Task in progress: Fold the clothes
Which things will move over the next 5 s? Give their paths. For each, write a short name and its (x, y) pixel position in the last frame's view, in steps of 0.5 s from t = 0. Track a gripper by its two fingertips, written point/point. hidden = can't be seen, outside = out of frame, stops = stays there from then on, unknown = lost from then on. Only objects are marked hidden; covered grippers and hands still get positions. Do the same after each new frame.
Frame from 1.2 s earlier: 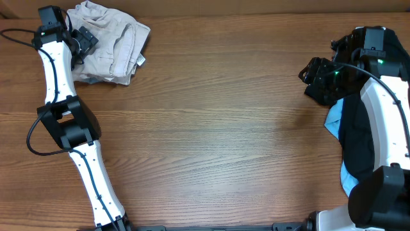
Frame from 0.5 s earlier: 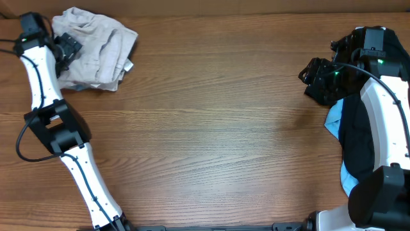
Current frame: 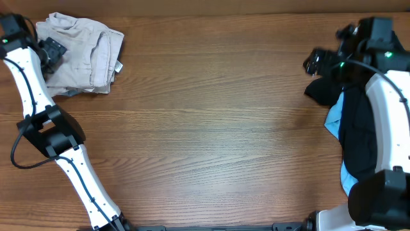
robot's left gripper: (41, 76)/(58, 54) outside outside outside outside outside outside outside outside outside/(23, 33) (60, 144)/(93, 114)
robot's right gripper: (304, 63)/(332, 72) (349, 18)/(395, 25) (364, 52)/outside (367, 43)/outside (329, 45)/(377, 42) (297, 117)/(330, 115) (289, 129)/(320, 126) (284, 133)/(314, 129) stops

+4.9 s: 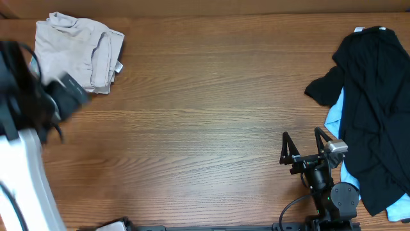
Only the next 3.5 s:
robot's left gripper: (52, 128)/(84, 98) (70, 162)/(101, 137) (93, 127)/(130, 125) (99, 132)/(135, 132) (106, 136)/(140, 136) stops

